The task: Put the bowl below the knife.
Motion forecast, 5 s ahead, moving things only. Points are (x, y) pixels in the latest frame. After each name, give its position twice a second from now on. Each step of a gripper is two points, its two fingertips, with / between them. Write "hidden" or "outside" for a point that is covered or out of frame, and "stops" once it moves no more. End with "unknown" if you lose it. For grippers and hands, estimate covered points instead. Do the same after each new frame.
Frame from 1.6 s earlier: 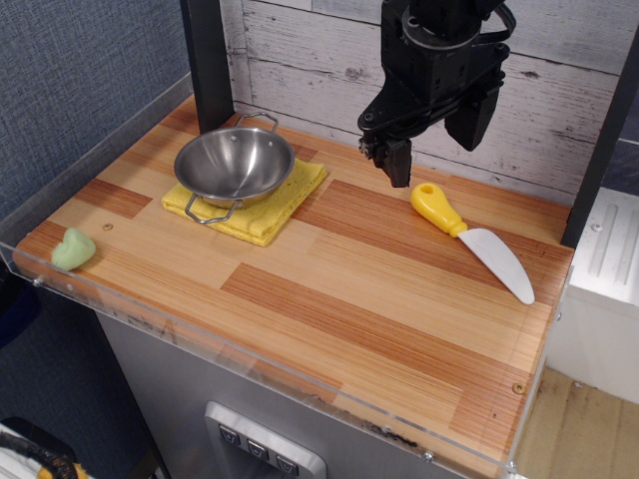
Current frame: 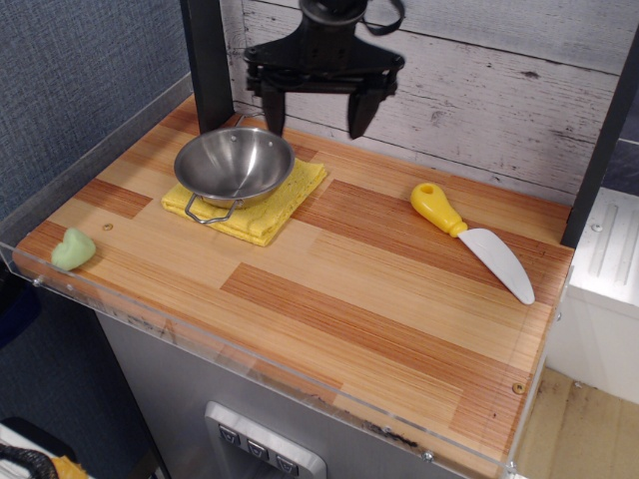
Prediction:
steel bowl with two handles: (235, 167) (235, 167) (235, 167) (235, 168) (236, 176) (234, 172) (218, 149) (235, 152) (335, 181) (403, 245) (390, 308)
black robot gripper: (276, 135)/(355, 137) (257, 154)/(331, 163) (237, 171)/(305, 183) (248, 185)/(294, 194) (285, 190)/(297, 193) (282, 182)/(295, 184) (266, 138)/(279, 139) (282, 138)/(298, 139) (386, 171)/(402, 173) (456, 251)/(472, 255) (444, 319)/(460, 326)

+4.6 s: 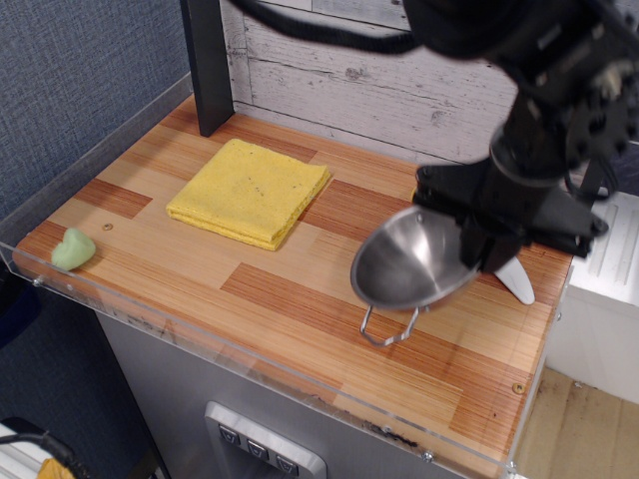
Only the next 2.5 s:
steel bowl with two handles: (416, 258) (390, 307) (385, 301) (387, 289) stops
black robot gripper: (470, 266)/(486, 271) (443, 321)/(459, 328) (438, 329)/(454, 339) (437, 312)/(460, 322) (431, 288)/(486, 307) (425, 264)/(511, 292)

